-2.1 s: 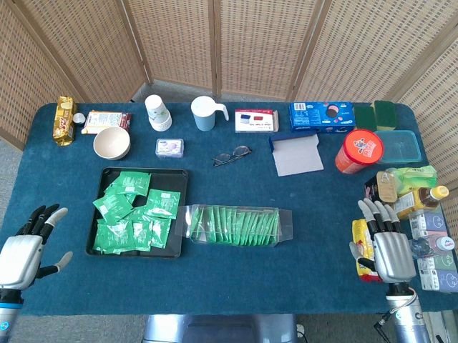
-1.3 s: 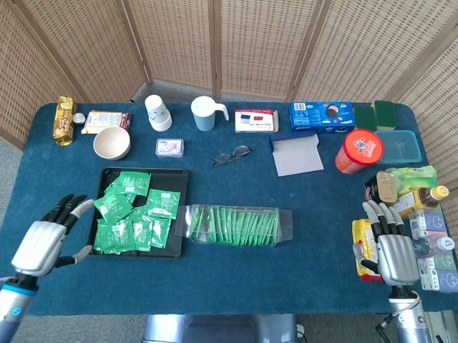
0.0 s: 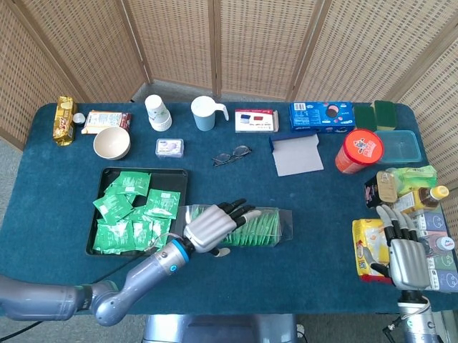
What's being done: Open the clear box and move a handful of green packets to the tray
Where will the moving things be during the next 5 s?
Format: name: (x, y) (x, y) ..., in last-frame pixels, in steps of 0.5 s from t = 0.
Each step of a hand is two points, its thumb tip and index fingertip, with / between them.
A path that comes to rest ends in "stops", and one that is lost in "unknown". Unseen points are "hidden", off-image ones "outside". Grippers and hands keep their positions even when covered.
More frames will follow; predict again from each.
clear plastic box with lid: (235, 226) (235, 226) (235, 226) (235, 226) (235, 225) (236, 223) (237, 219) (239, 218) (239, 214) stops
left robot hand: (229, 251)/(260, 212) (235, 243)/(260, 209) (234, 232)/(251, 210) (233, 219)/(244, 201) (238, 210)/(241, 196) (240, 200)/(236, 198) (244, 195)/(236, 198) (247, 193)/(242, 190) (245, 188)/(241, 179) (246, 187)/(235, 188) (249, 190)/(238, 191)
right robot hand: (365, 248)/(378, 207) (374, 252)/(390, 212) (376, 253)/(393, 213) (373, 252)/(388, 212) (371, 253)/(386, 212) (370, 252)/(383, 212) (371, 252)/(386, 212) (373, 252)/(388, 212) (373, 252)/(388, 212) (373, 252)/(389, 212) (375, 253)/(392, 213)

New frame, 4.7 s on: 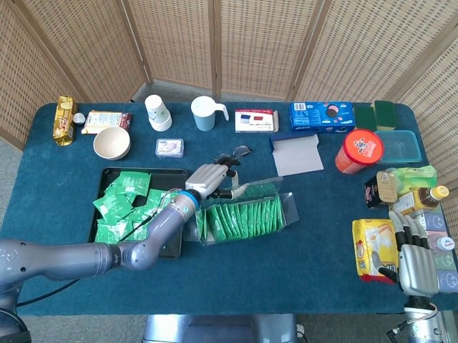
clear plastic box with lid: (239, 213) (242, 215) (241, 214) (239, 211) (236, 206) (233, 203) stops
left robot hand: (247, 186)/(235, 188) (250, 193)/(239, 194) (248, 190)/(237, 191) (243, 184)/(239, 176) (233, 178)/(231, 160) (216, 178)/(219, 148) (209, 179)/(218, 142) (212, 192)/(228, 159) (205, 219)/(230, 199) (213, 224)/(235, 208) (216, 226)/(240, 213)
right robot hand: (374, 252)/(390, 212) (376, 253)/(393, 213) (376, 253)/(394, 213) (376, 253)/(394, 213) (376, 253)/(393, 213) (376, 255)/(394, 215) (376, 256)/(395, 216) (376, 256)/(395, 217) (376, 257)/(396, 217) (381, 259)/(402, 219) (386, 260)/(407, 221)

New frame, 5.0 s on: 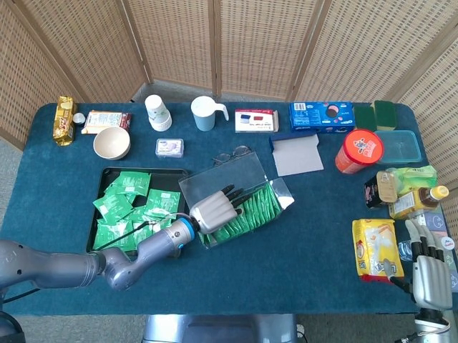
handful of green packets: (225, 220) (224, 221) (223, 221) (222, 221) (220, 217) (218, 209) (206, 202) (163, 207) (130, 207) (140, 196) (146, 198)
left robot hand: (216, 226)/(240, 213) (216, 225)/(236, 214) (216, 225)/(233, 215) (218, 224)/(232, 216) (218, 220)/(232, 216) (212, 212)/(230, 201) (192, 207)/(203, 190) (147, 211)/(154, 196) (113, 213)/(117, 196) (103, 213)/(109, 181) (67, 235)/(66, 199)
right robot hand: (386, 260)/(407, 221) (386, 260)/(408, 221) (386, 260)/(409, 221) (387, 260)/(409, 221) (387, 260)/(410, 221) (384, 259)/(406, 219) (377, 255)/(397, 216) (367, 252)/(384, 212) (359, 249)/(375, 209) (357, 246)/(371, 206) (348, 241)/(356, 200)

